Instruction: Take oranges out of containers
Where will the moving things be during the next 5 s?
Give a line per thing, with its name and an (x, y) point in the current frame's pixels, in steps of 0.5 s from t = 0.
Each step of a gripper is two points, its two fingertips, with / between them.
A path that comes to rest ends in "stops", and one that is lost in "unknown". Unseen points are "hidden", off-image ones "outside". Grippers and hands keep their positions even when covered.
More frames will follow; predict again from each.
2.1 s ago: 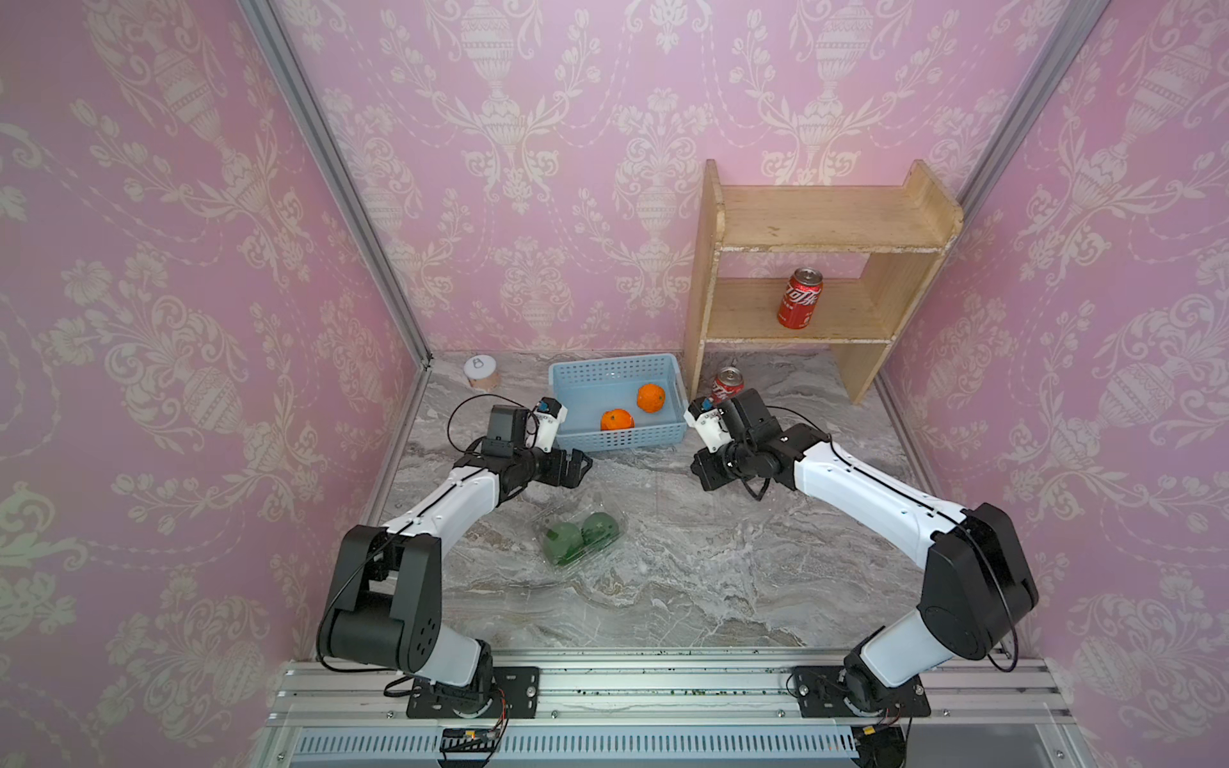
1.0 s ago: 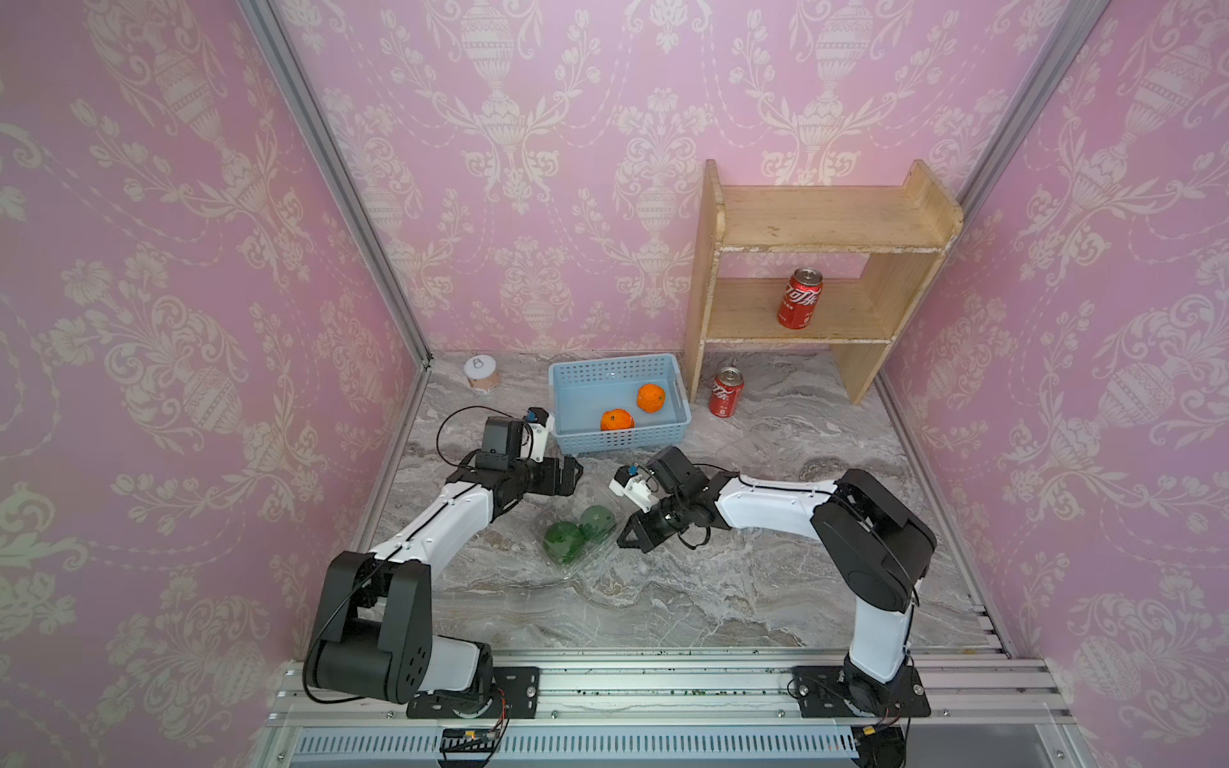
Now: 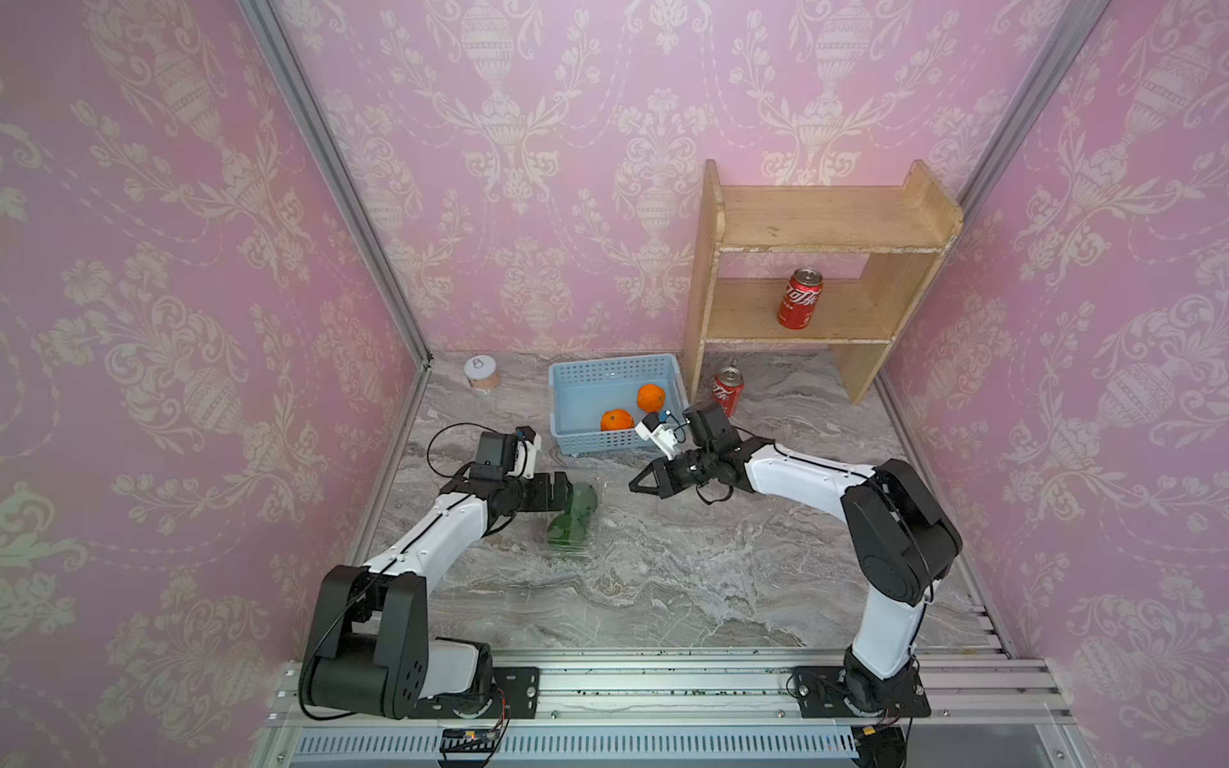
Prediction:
clear plastic clamshell container: (572, 515) (573, 515) (575, 515) (577, 515) (578, 515) (578, 514) (578, 512) (577, 509) (579, 505) (585, 500) (590, 494)
green orange: (566, 528) (566, 528) (567, 528) (568, 528) (568, 528) (568, 528) (568, 525) (568, 522) (575, 518) (584, 514) (590, 510)
robot's left gripper: (529, 492)/(571, 490) (539, 510)/(579, 504) (548, 508)/(586, 501) (552, 505)/(589, 499) (553, 504)/(591, 499) (555, 504)/(592, 498) (556, 500)/(593, 495) (558, 498)/(594, 492) (563, 495)/(598, 488) stops
robot's right gripper: (630, 488)/(631, 488) (607, 519)/(608, 519) (607, 522)/(607, 522) (607, 521)/(607, 521) (607, 521)/(607, 521) (604, 515)/(604, 515) (602, 513)/(602, 513) (600, 512)/(600, 512) (597, 507)/(597, 507) (598, 502)/(602, 502) (599, 489)/(607, 490)

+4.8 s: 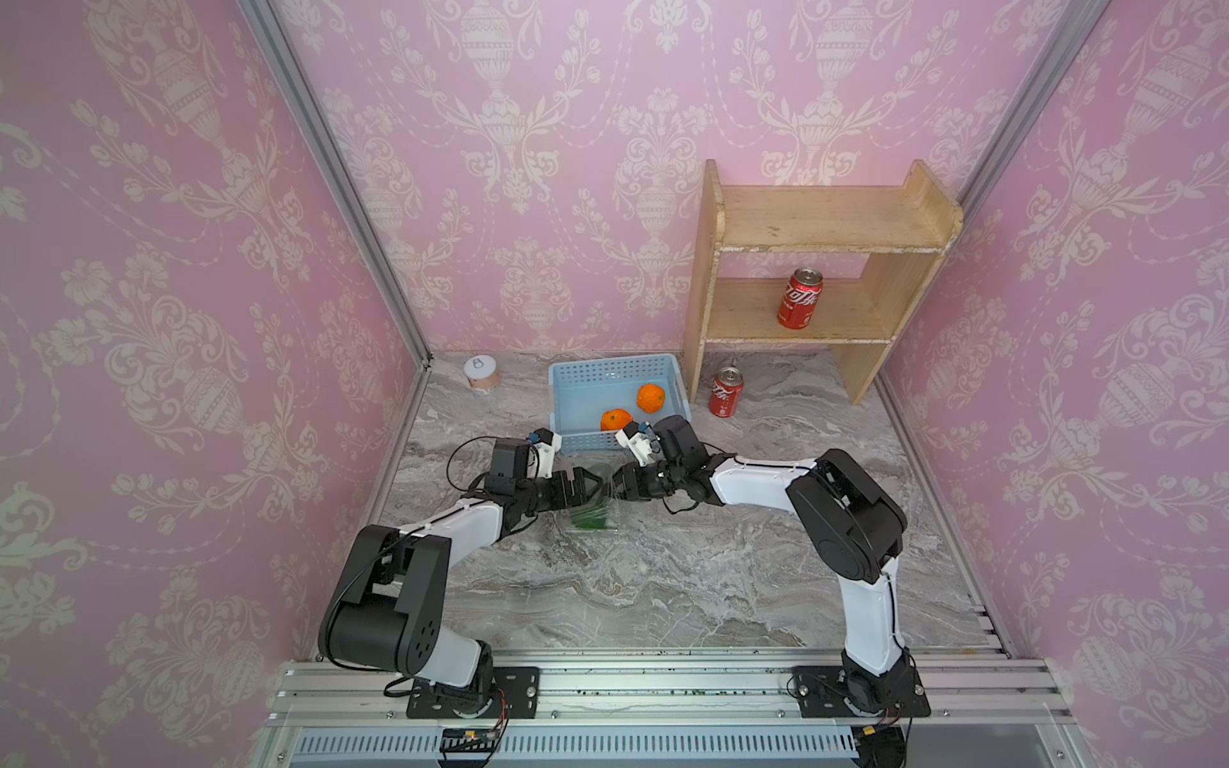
green orange: (590, 511) (590, 507) (592, 505) (594, 505) (597, 505) (606, 502) (607, 499) stops
robot's right gripper: (600, 491)/(607, 491) (599, 486)/(610, 487) (598, 485)/(612, 487) (595, 485)/(611, 486) (595, 485)/(610, 486) (613, 483)/(619, 484) (622, 476)/(626, 477) (620, 465)/(625, 466) (615, 462)/(625, 465) stops

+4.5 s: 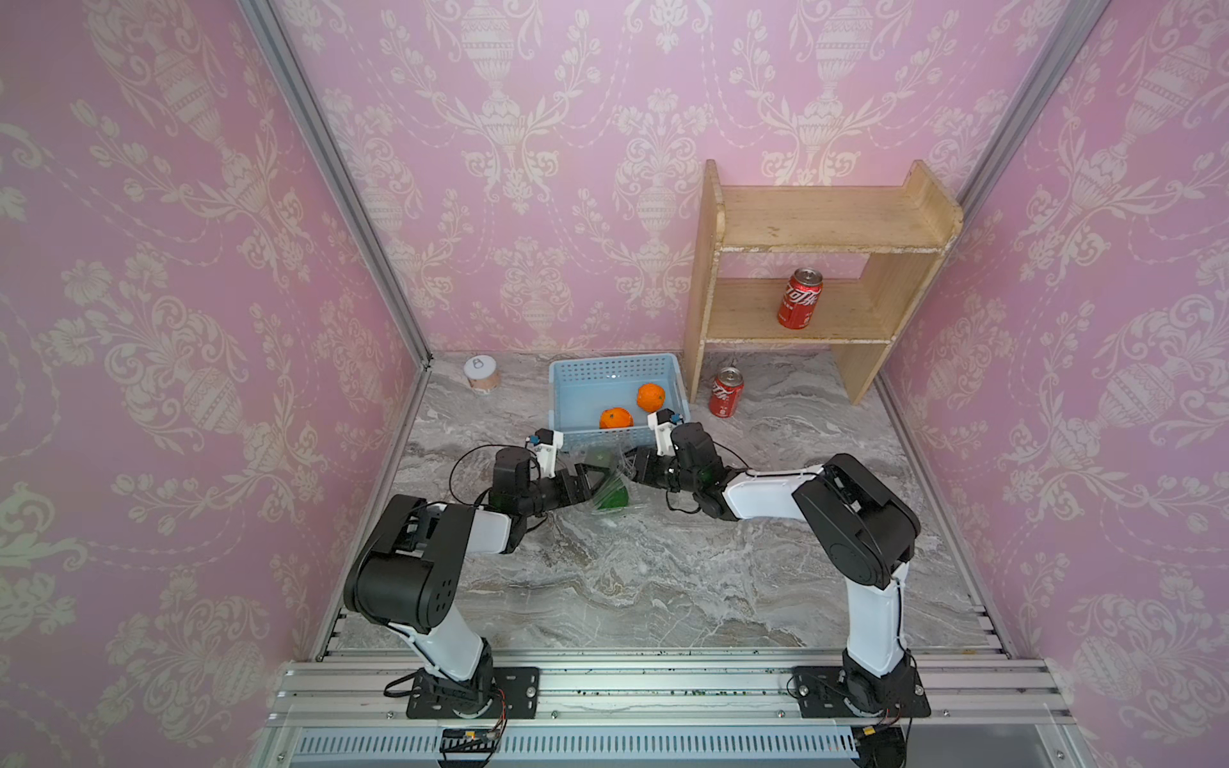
robot's left gripper: (585, 481)/(610, 473) (585, 479)/(610, 471) (584, 478)/(608, 470) (584, 478)/(607, 469) (585, 479)/(607, 470) (569, 464)/(599, 463) (521, 433)/(564, 434) (540, 454)/(577, 452) (549, 448)/(584, 447) stops

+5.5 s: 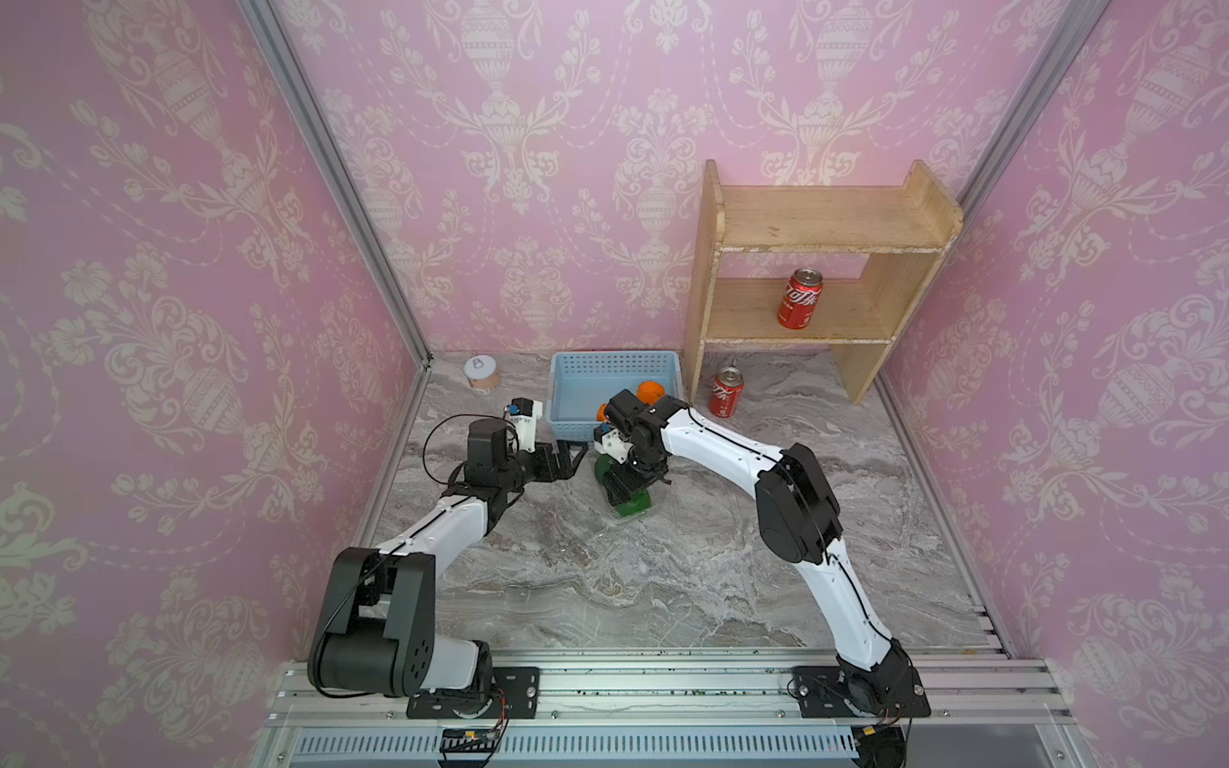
green orange: (632, 497) (632, 507) (624, 433) (632, 390) (630, 391) stops
green orange: (609, 470) (613, 480) (614, 478) (614, 478) (614, 478) (614, 478) (613, 480) (613, 482) (614, 484) (616, 448) (635, 411)
robot's right gripper: (613, 503)/(638, 485) (618, 510)/(638, 495) (615, 449)/(636, 435) (622, 385)/(641, 376) (616, 392)/(645, 376) (612, 447)/(637, 417) (609, 489)/(633, 464) (601, 487)/(624, 464) (605, 487)/(624, 470) (610, 450)/(628, 434) (631, 394)/(651, 383)

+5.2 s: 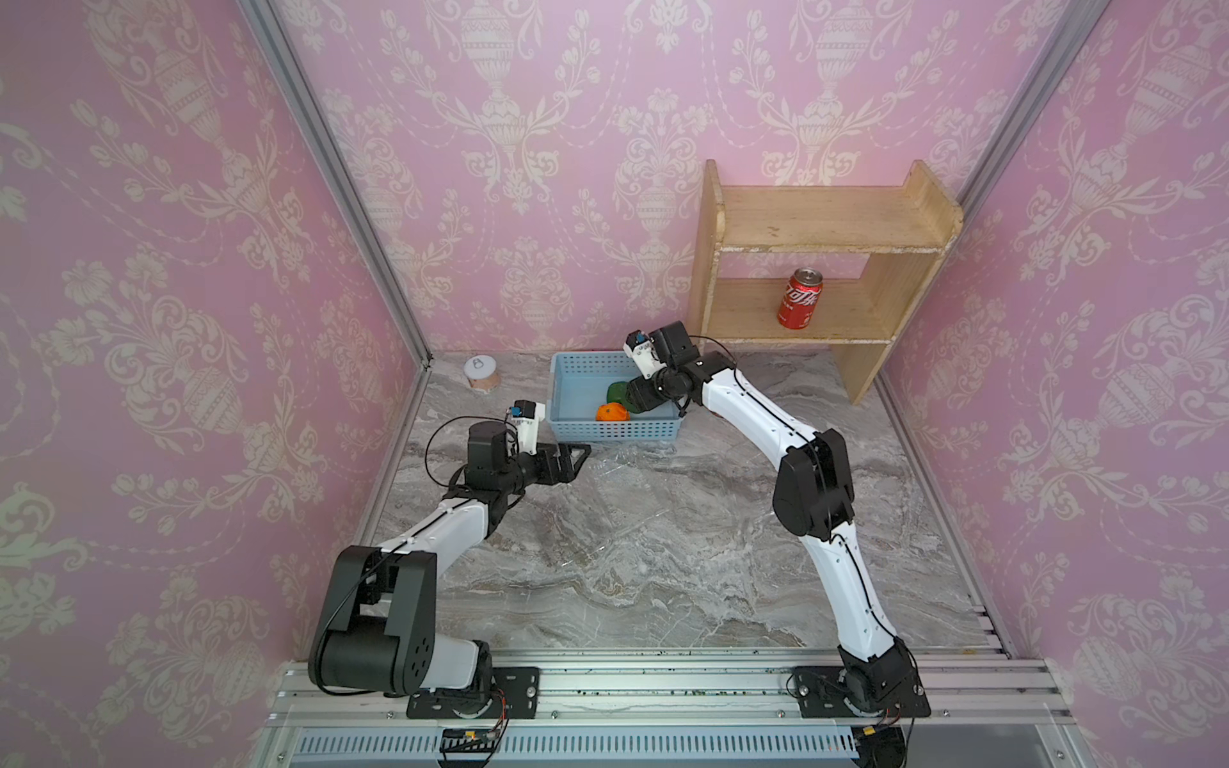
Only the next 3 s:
robot's left gripper: (557, 448)/(589, 449) (537, 436)/(576, 438) (479, 447)/(528, 442) (467, 446)/(516, 440) (454, 448)/(503, 440) (466, 469)/(512, 462) (466, 464)/(512, 458)
robot's right gripper: (629, 397)/(649, 386) (643, 417)/(678, 398) (699, 453)/(736, 442) (730, 432)/(772, 424) (773, 441)/(819, 439) (782, 456)/(828, 457) (783, 456)/(829, 457)

